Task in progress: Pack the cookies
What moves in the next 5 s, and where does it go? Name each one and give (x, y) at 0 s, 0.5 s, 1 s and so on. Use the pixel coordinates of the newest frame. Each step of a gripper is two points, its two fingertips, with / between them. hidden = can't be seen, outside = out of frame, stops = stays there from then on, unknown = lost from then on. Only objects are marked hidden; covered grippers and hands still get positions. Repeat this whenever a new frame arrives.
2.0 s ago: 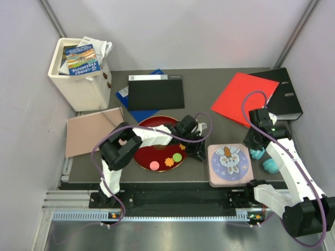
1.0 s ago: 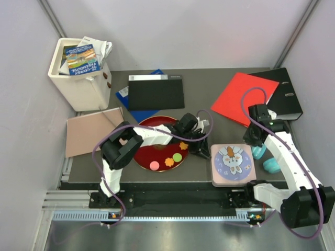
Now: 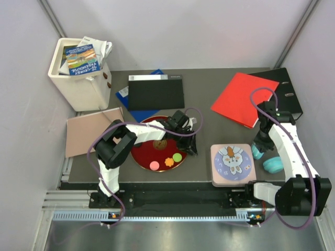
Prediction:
pink rabbit tin lid: (233, 164) (232, 164) (231, 164) (229, 164) (230, 164) (231, 164) (229, 164) (224, 161) (216, 153) (209, 145) (206, 142)
square cookie tin base: (233, 167) (233, 167) (233, 167) (233, 167) (233, 167) (233, 167) (233, 167) (228, 164) (219, 158) (211, 151) (207, 148)
robot's left gripper: (193, 154)/(197, 154) (193, 155)/(197, 155) (193, 155)/(198, 155) (197, 156)/(202, 156) (200, 157)/(204, 157) (205, 156)/(210, 156) (206, 156)/(211, 157) (205, 154)/(210, 155) (196, 141)/(201, 141) (191, 129)/(196, 128) (192, 129)/(198, 128)
robot's right gripper: (261, 151)/(261, 151) (257, 157)/(257, 157) (251, 157)/(251, 157) (254, 150)/(254, 150) (255, 154)/(255, 154) (252, 158)/(252, 158) (249, 158)/(249, 158) (246, 158)/(246, 158) (232, 154)/(232, 154) (226, 141)/(226, 141) (229, 139)/(229, 139)

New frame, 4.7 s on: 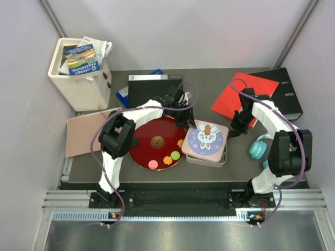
robot's left gripper: (191, 129)/(196, 128) (193, 130)/(199, 129) (186, 126)/(194, 124) (177, 135)/(184, 135) (177, 139)/(183, 139) (177, 143)/(184, 143) (176, 145)/(183, 146) (184, 147)/(190, 148) (183, 144)/(190, 146) (178, 141)/(185, 142) (176, 148)/(181, 148)
robot's right gripper: (228, 137)/(228, 137) (229, 142)/(229, 142) (232, 137)/(232, 137) (234, 143)/(234, 143) (231, 140)/(231, 140) (230, 134)/(230, 134) (230, 133)/(230, 133) (229, 133)/(229, 133) (234, 131)/(234, 131) (230, 148)/(230, 148) (227, 147)/(227, 147)

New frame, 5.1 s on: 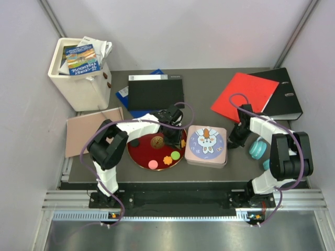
robot's left gripper: (176, 149)/(181, 149) (183, 148)/(187, 148) (181, 152)/(184, 151) (184, 151)/(184, 151) (184, 156)/(184, 156) (185, 158)/(185, 158) (187, 155)/(187, 155) (188, 154)/(188, 154) (189, 155)/(189, 155) (183, 159)/(183, 159) (173, 144)/(173, 144)
robot's right gripper: (227, 148)/(227, 148) (231, 149)/(231, 149) (230, 148)/(230, 148) (230, 148)/(230, 148) (231, 148)/(231, 148) (231, 148)/(231, 148) (231, 148)/(231, 148) (231, 148)/(231, 148) (232, 148)/(232, 148) (234, 146)/(234, 146) (237, 127)/(237, 127)

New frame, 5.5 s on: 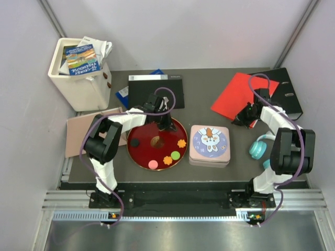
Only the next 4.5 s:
robot's left gripper: (177, 130)/(177, 130) (186, 111)/(186, 111) (188, 115)/(188, 115) (187, 116)/(187, 116) (194, 111)/(194, 111) (197, 125)/(198, 125) (204, 133)/(205, 133) (202, 144)/(202, 144) (201, 141)/(203, 141) (188, 122)/(194, 123)
robot's right gripper: (232, 122)/(232, 122) (214, 128)/(214, 128) (210, 140)/(210, 140) (211, 143)/(211, 143) (211, 148)/(211, 148) (214, 153)/(214, 153) (218, 141)/(218, 141) (216, 153)/(216, 153) (219, 141)/(219, 141) (222, 118)/(223, 119)

